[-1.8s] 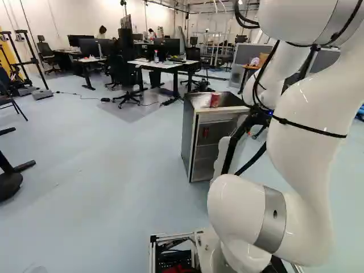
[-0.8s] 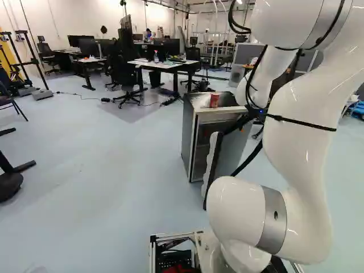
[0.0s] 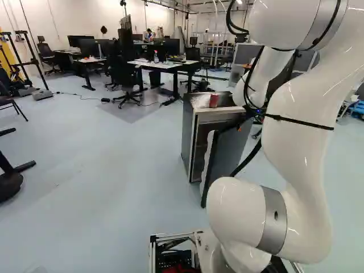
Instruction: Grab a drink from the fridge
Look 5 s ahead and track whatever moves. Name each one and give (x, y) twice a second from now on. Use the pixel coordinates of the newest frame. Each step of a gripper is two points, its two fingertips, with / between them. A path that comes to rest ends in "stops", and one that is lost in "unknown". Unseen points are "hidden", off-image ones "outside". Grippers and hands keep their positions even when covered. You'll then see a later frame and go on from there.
robot's right gripper: (239, 132)/(260, 125) (239, 131)/(260, 124) (240, 127)/(261, 119) (241, 128)/(263, 121) (242, 129)/(265, 122) (241, 129)/(262, 121) (241, 132)/(261, 123) (240, 131)/(259, 121) (238, 131)/(256, 121) (235, 129)/(253, 119) (233, 128)/(251, 117)

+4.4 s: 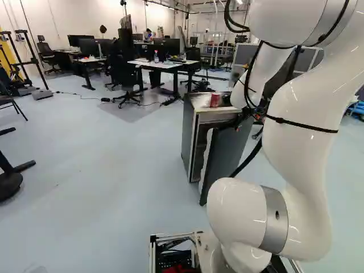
black mini fridge door: (225, 155) (224, 154) (223, 153) (222, 153) (222, 152) (221, 150) (220, 149) stops
robot's right gripper: (236, 130)/(254, 119) (234, 128)/(252, 118) (232, 127)/(250, 117) (232, 128)/(250, 119) (229, 128)/(248, 119) (225, 126)/(244, 118) (223, 125)/(242, 117) (223, 124)/(241, 117) (221, 123)/(240, 116) stops

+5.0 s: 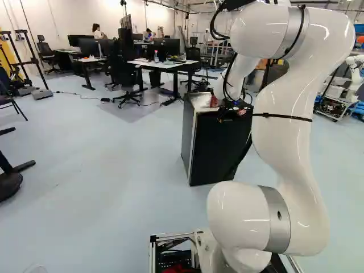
robot's right gripper: (220, 121)/(238, 114) (221, 124)/(240, 117) (220, 125)/(240, 119) (216, 122)/(236, 116) (212, 117)/(232, 111) (206, 109)/(228, 105) (203, 102)/(225, 102) (204, 98)/(226, 103) (204, 101)/(225, 106) stops

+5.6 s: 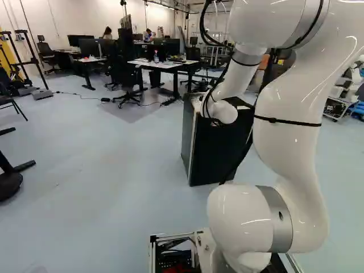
robot's right gripper: (203, 97)/(223, 102) (203, 95)/(222, 99) (203, 94)/(222, 97) (203, 94)/(222, 97) (203, 97)/(221, 99) (203, 98)/(221, 98) (203, 97)/(222, 98) (203, 97)/(221, 98) (208, 96)/(215, 97) (209, 92)/(216, 92) (209, 90)/(216, 91)

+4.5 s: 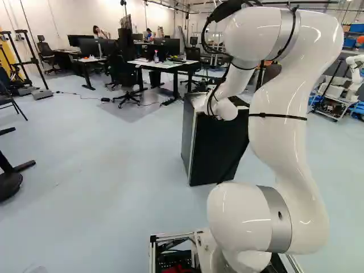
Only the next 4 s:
red drink can: hidden hidden hidden hidden hidden (202, 111) (201, 118) (201, 124) (201, 125)
robot's right gripper: (209, 92)/(216, 92) (209, 90)/(216, 91) (208, 91)/(215, 91) (205, 93)/(213, 93) (201, 98)/(209, 98) (197, 107)/(206, 107) (196, 116)/(205, 116) (195, 122)/(204, 122) (195, 123)/(204, 123)

